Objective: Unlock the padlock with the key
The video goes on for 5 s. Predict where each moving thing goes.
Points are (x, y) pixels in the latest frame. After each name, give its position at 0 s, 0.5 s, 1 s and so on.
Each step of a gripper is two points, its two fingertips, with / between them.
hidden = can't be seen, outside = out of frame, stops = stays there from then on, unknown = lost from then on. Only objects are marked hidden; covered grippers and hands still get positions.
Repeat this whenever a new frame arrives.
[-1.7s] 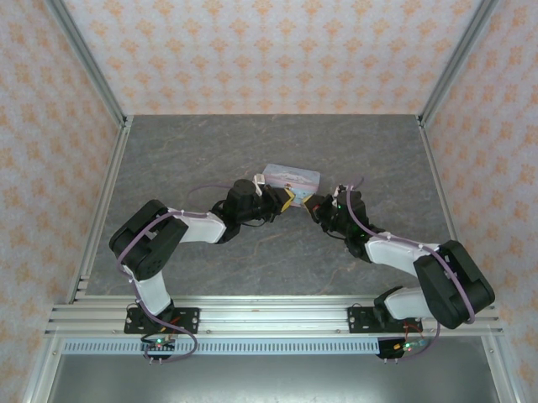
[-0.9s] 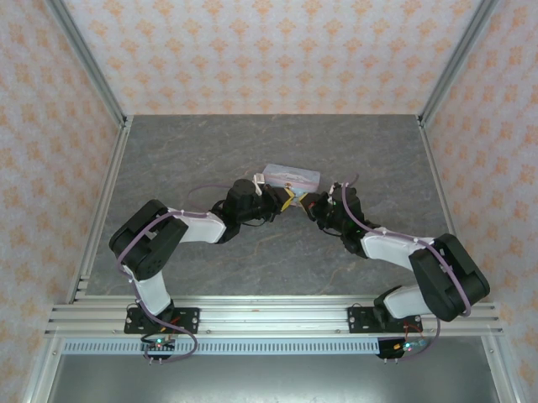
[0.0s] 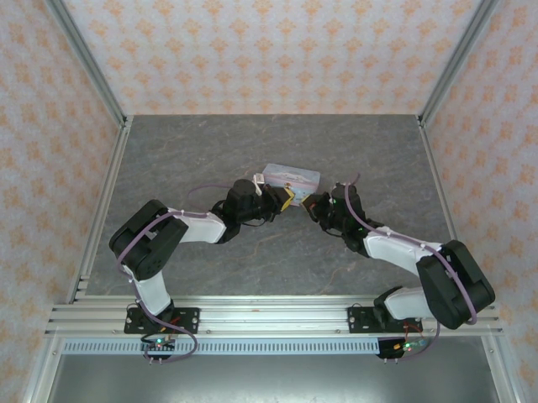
light blue cartoon tin box: (291, 186) (291, 185) (289, 183) (287, 182) (286, 182) stops
small teal padlock: (289, 193) (289, 192) (287, 192) (286, 191) (286, 190) (286, 188) (284, 190) (281, 197) (278, 202) stops
small metal key: (293, 201) (293, 200) (292, 199) (290, 198) (290, 196) (291, 195) (289, 197) (285, 205) (282, 210) stops
robot's left gripper: (292, 197)/(292, 196) (291, 197)/(292, 195) (291, 197)/(292, 196) (289, 195)/(290, 194) (288, 191)/(288, 190) (290, 192)/(290, 191) (287, 192)/(287, 191) (284, 201)/(285, 200) stops
robot's right gripper: (304, 201)/(304, 201) (301, 199)/(301, 199) (300, 198)/(300, 198) (297, 197)/(297, 197) (296, 192)/(296, 192) (295, 191)/(295, 191) (291, 188)/(292, 191) (295, 186)/(299, 199) (285, 203)/(295, 204) (291, 210)/(299, 208) (291, 216)/(298, 213)

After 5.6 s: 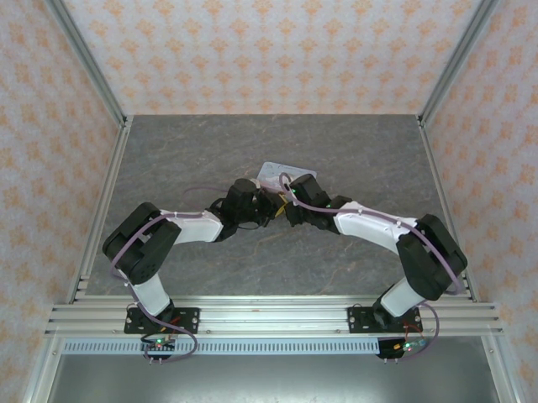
light blue cartoon tin box: (285, 186) (285, 186) (285, 186) (285, 185) (283, 185) (282, 184) (282, 186) (282, 187) (277, 181) (275, 177) (275, 177)
robot's left gripper: (285, 204)/(286, 203) (285, 203)/(285, 202) (285, 204)/(286, 203) (285, 204)/(286, 203) (284, 203)/(285, 202) (283, 202)/(284, 201) (280, 211)/(281, 210) (277, 218)/(280, 214) (268, 221)/(281, 207) (248, 195)/(264, 181) (239, 187)/(259, 176)
robot's right gripper: (290, 209)/(293, 208) (290, 209)/(292, 208) (293, 205)/(300, 203) (288, 211)/(295, 209) (289, 207)/(292, 205) (286, 207)/(293, 205) (286, 212)/(300, 213) (284, 212)/(296, 217) (285, 185)/(297, 192) (291, 198)/(300, 204) (283, 205)/(290, 208)

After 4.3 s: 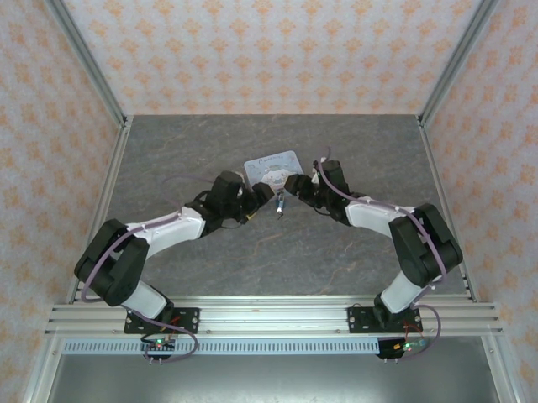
small teal padlock: (280, 203) (280, 201) (280, 200) (281, 199) (282, 198) (284, 197) (287, 196) (289, 195) (292, 192) (294, 190) (301, 196)
small metal key: (279, 215) (279, 213) (279, 211) (280, 210) (281, 209) (282, 208) (283, 206) (285, 204) (288, 201) (292, 198) (297, 202)
robot's left gripper: (257, 209)/(272, 194) (241, 187)/(260, 174) (238, 189)/(259, 180) (238, 192)/(259, 183) (237, 192)/(259, 183) (235, 187)/(259, 183) (238, 190)/(262, 187) stops
robot's right gripper: (286, 183)/(297, 189) (288, 203)/(294, 206) (280, 205)/(286, 208) (279, 204)/(284, 206) (280, 204)/(281, 205) (287, 204)/(287, 204) (288, 204)/(288, 204) (290, 199)/(290, 199) (291, 197)/(291, 197) (293, 191)/(293, 191) (301, 200)/(301, 200)

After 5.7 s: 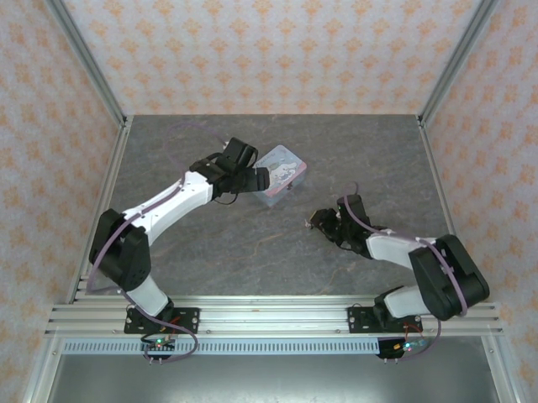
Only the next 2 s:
robot's left gripper: (236, 182)/(262, 180) (193, 174)/(224, 166) (150, 180)/(183, 172) (144, 194)/(174, 186) (158, 190)/(187, 186)
robot's right gripper: (314, 219)/(319, 225) (324, 198)/(345, 215) (384, 167)/(413, 184) (375, 185)/(403, 196) (371, 184)/(399, 193)

